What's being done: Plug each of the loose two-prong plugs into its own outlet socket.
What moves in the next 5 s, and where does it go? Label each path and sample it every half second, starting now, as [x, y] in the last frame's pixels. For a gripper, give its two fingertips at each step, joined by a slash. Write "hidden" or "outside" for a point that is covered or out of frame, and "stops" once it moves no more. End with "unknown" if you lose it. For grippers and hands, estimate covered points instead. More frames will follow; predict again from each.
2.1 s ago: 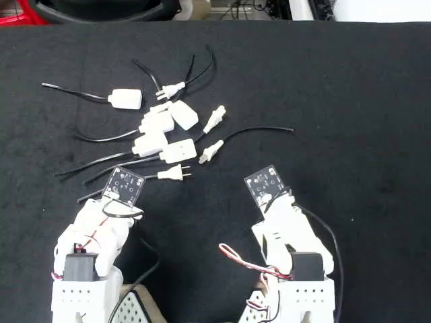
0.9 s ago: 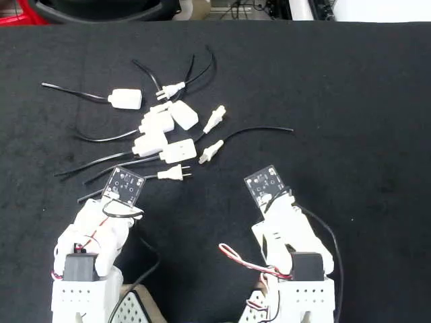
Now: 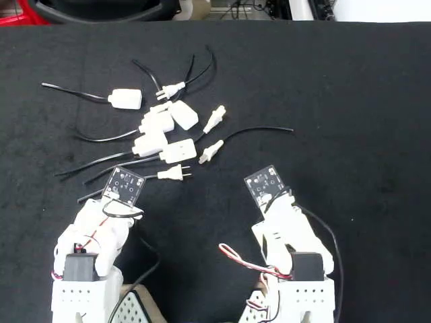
white outlet socket with black cord: [150, 144] [150, 144] [150, 144] [150, 144] [150, 144] [148, 147] [146, 155] [139, 178] [130, 222] [134, 257] [136, 258]
white two-prong plug with black cord: [215, 119] [215, 119] [215, 119] [215, 119] [215, 119] [213, 119] [210, 119] [207, 118] stops
left gripper: [120, 210]/[113, 207] [120, 210]/[113, 207] [123, 209]/[111, 195] [135, 191]/[117, 162] [149, 159]/[134, 135] [151, 156]/[140, 136] [149, 163]/[140, 144] [144, 188]/[136, 167] [138, 235]/[129, 214] [145, 263]/[137, 245] [152, 264]/[139, 246]
right gripper: [267, 212]/[273, 209] [267, 211]/[273, 209] [263, 203]/[270, 199] [257, 189]/[265, 185] [254, 184]/[263, 178] [259, 182]/[268, 176] [259, 181]/[268, 176] [258, 178]/[268, 172] [251, 169]/[265, 163] [221, 157]/[243, 153] [208, 150]/[230, 155]

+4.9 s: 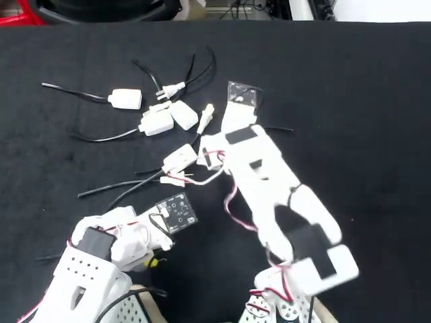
white outlet socket with black cord: [136, 258] [136, 258] [136, 258] [136, 258] [136, 258] [136, 258] [142, 247] [144, 244] [145, 241] stops
white two-prong plug with black cord: [211, 152] [210, 152] [209, 152] [207, 152] [205, 152] [205, 159] [209, 160] [194, 162] [180, 164] [171, 165] [185, 165]
left gripper: [152, 264]/[139, 246] [152, 264]/[139, 246] [152, 263]/[139, 246] [152, 263]/[139, 246] [152, 263]/[139, 246] [152, 263]/[139, 246] [164, 249]/[141, 223] [163, 222]/[136, 200] [162, 196]/[130, 177] [159, 175]/[124, 159] [150, 176]/[118, 165]
right gripper: [208, 151]/[230, 155] [206, 148]/[227, 155] [204, 146]/[223, 155] [203, 145]/[219, 155] [202, 146]/[213, 155] [201, 152]/[211, 159] [205, 154]/[215, 161] [190, 157]/[200, 159] [175, 161]/[185, 157] [166, 164]/[175, 156] [181, 167]/[190, 159]

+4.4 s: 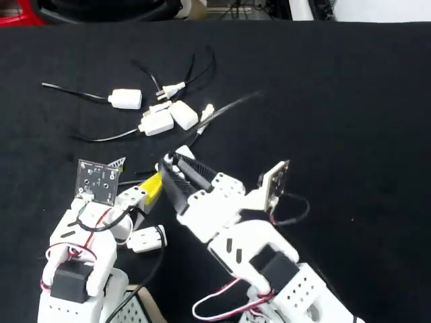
white outlet socket with black cord: [147, 239] [147, 239] [147, 239] [147, 239] [147, 239] [147, 239] [150, 226] [155, 217] [169, 207] [173, 201] [173, 201]
white two-prong plug with black cord: [168, 166] [182, 165] [196, 164] [216, 162] [239, 159] [263, 155] [268, 155] [267, 156] [252, 163] [217, 180] [199, 191]
left gripper: [161, 174]/[125, 158] [152, 176]/[119, 164] [143, 178]/[113, 169] [142, 194]/[117, 184] [145, 219]/[129, 204] [149, 245]/[141, 225] [157, 233]/[148, 215] [169, 226]/[153, 206] [174, 225]/[145, 199] [132, 206]/[102, 197] [116, 213]/[88, 209]
right gripper: [162, 164]/[172, 155] [178, 166]/[187, 158] [194, 169]/[202, 161] [215, 167]/[222, 159] [240, 163]/[246, 155] [264, 159]/[270, 150] [269, 158]/[275, 149] [267, 159]/[273, 150] [252, 166]/[258, 157] [219, 183]/[222, 174] [203, 194]/[205, 185]

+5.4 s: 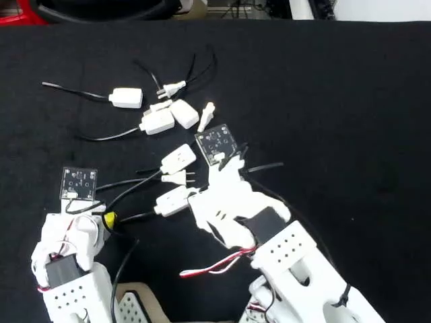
white two-prong plug with black cord: [197, 192] [197, 194] [197, 196] [197, 196] [197, 197] [194, 201] [189, 199] [184, 194] [187, 191] [185, 192] [183, 193]
right gripper: [201, 196]/[202, 186] [201, 197]/[202, 188] [201, 199]/[203, 189] [201, 199]/[203, 189] [201, 199]/[202, 190] [197, 204]/[199, 195] [191, 201]/[194, 193] [185, 196]/[190, 187] [187, 193]/[192, 185] [185, 194]/[191, 186] [181, 195]/[188, 187]

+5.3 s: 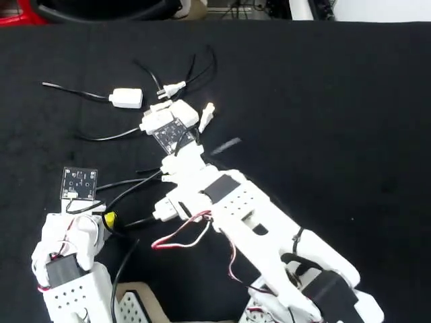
white outlet socket with black cord: [172, 205] [172, 205] [172, 205] [172, 205] [172, 205] [172, 205] [164, 201] hidden [59, 172] stops
white two-prong plug with black cord: [182, 193] [184, 193] [185, 192] [185, 192] [185, 192] [185, 192] [176, 186] [108, 154] [59, 150] [54, 148] [53, 148]
left gripper: [114, 215]/[86, 211] [114, 215]/[86, 211] [117, 213]/[89, 208] [126, 207]/[97, 200] [172, 217]/[147, 192] [175, 219]/[160, 198] [168, 213]/[156, 194] [110, 184]/[93, 171] [69, 175]/[50, 168] [91, 182]/[48, 171] [86, 184]/[49, 176]
right gripper: [180, 194]/[188, 187] [198, 205]/[206, 188] [224, 203]/[236, 184] [263, 181]/[282, 170] [271, 178]/[292, 168] [269, 180]/[290, 170] [269, 180]/[290, 170] [269, 180]/[290, 171] [255, 189]/[272, 176] [191, 209]/[195, 186] [176, 194]/[177, 174]

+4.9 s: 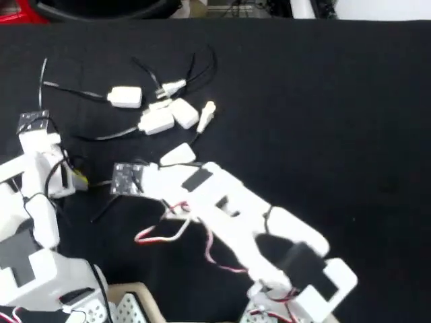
white two-prong plug with black cord: [177, 178] [181, 183] [195, 187] [209, 190] [224, 189] [233, 184] [233, 183] [239, 179] [254, 174] [274, 166] [273, 161]
left gripper: [87, 184]/[48, 175] [85, 185]/[50, 178] [84, 185]/[50, 178] [83, 185]/[50, 178] [83, 185]/[50, 178] [83, 185]/[50, 178] [83, 185]/[50, 178] [82, 185]/[50, 178] [81, 183]/[49, 176] [75, 148]/[48, 139] [109, 90]/[89, 73]
right gripper: [176, 195]/[176, 174] [178, 190]/[179, 177] [192, 193]/[193, 181] [206, 196]/[208, 184] [220, 195]/[222, 183] [229, 190]/[230, 179] [229, 189]/[230, 178] [235, 185]/[236, 174] [250, 179]/[253, 168] [270, 169]/[276, 160] [268, 163]/[277, 155]

